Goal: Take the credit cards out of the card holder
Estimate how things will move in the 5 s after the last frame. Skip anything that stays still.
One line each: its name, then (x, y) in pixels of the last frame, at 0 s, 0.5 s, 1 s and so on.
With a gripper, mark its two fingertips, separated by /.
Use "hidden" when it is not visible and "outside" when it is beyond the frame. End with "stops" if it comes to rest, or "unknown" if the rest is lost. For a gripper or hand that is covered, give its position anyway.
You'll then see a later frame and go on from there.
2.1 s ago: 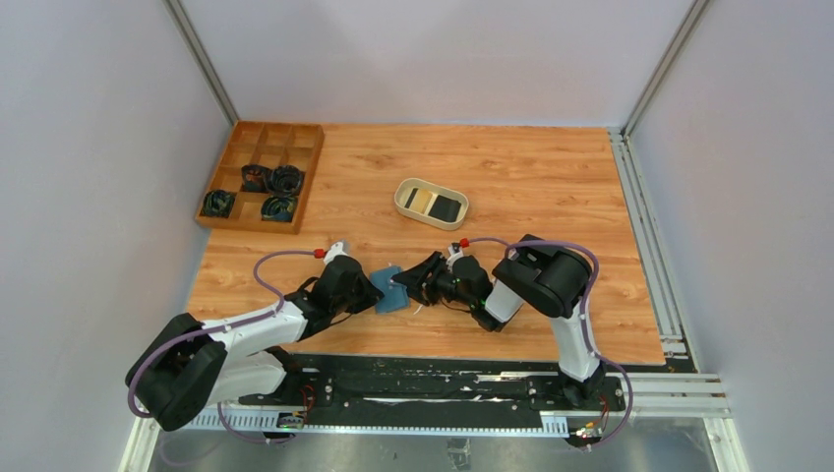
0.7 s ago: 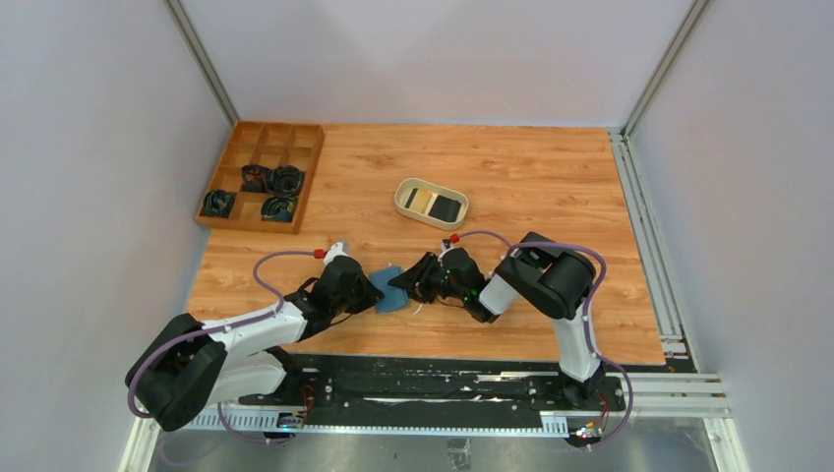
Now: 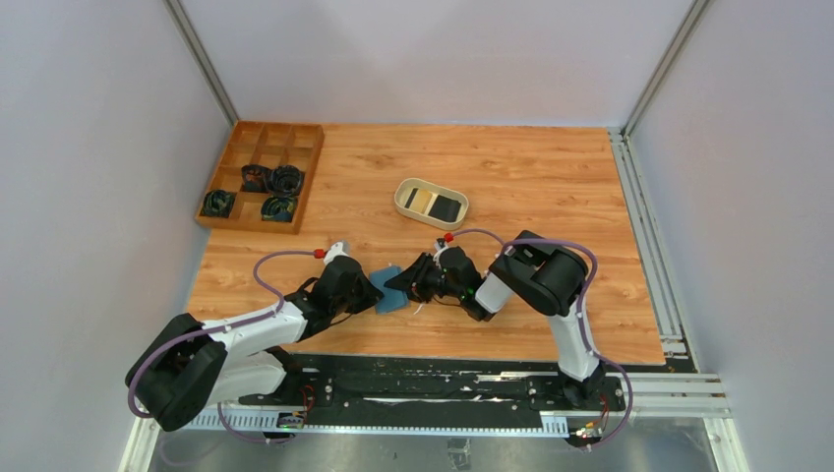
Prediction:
robot's left gripper: (382, 294)/(382, 294) (382, 294)/(382, 294) (381, 294)/(381, 294) (383, 294)/(383, 294) (382, 294)/(382, 294) (382, 294)/(382, 294) (384, 294)/(384, 294) (387, 289)/(387, 289) (394, 281)/(394, 281) (388, 268)/(394, 266) (376, 276)/(379, 275)
robot's right gripper: (386, 285)/(389, 289) (385, 286)/(388, 289) (386, 286)/(389, 288) (389, 289)/(393, 289) (383, 286)/(386, 287) (383, 287)/(389, 288) (384, 286)/(396, 289) (416, 276)/(429, 279) (426, 263)/(441, 257) (412, 276)/(426, 265) (399, 274)/(410, 265)

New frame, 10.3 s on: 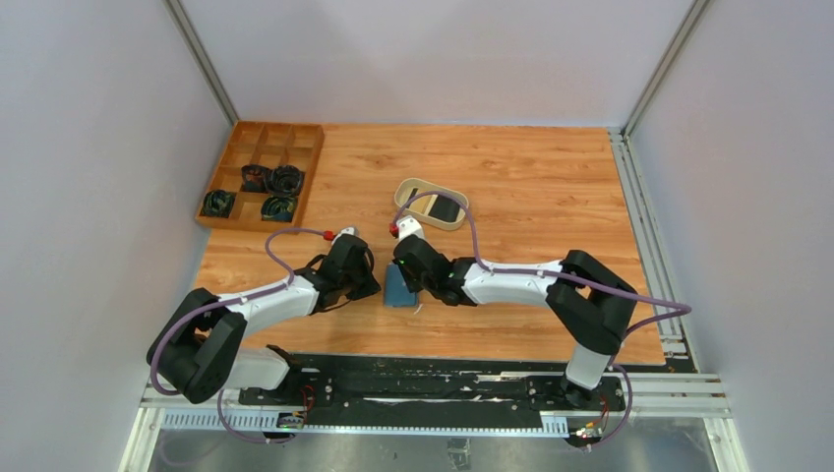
robot's right gripper: (406, 274)/(409, 272) (403, 276)/(406, 274) (397, 275)/(400, 273) (391, 279)/(399, 275) (384, 268)/(402, 258) (398, 270)/(413, 261) (389, 270)/(399, 264) (406, 282)/(416, 278) (398, 278)/(407, 274) stops

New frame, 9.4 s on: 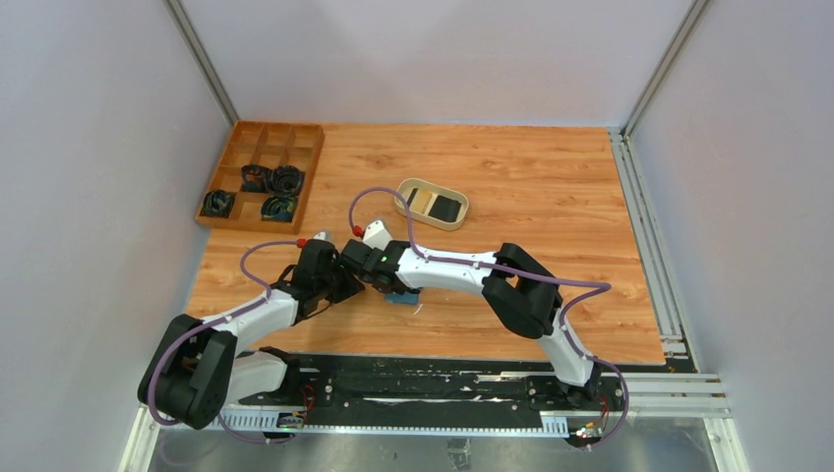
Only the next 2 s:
robot's left gripper: (362, 286)/(363, 285) (362, 286)/(363, 286) (362, 287)/(362, 287) (361, 287)/(362, 287) (339, 246)/(370, 240)
robot's right gripper: (408, 275)/(408, 275) (403, 269)/(403, 269) (403, 271)/(403, 271) (395, 269)/(402, 265) (430, 267)/(458, 259)

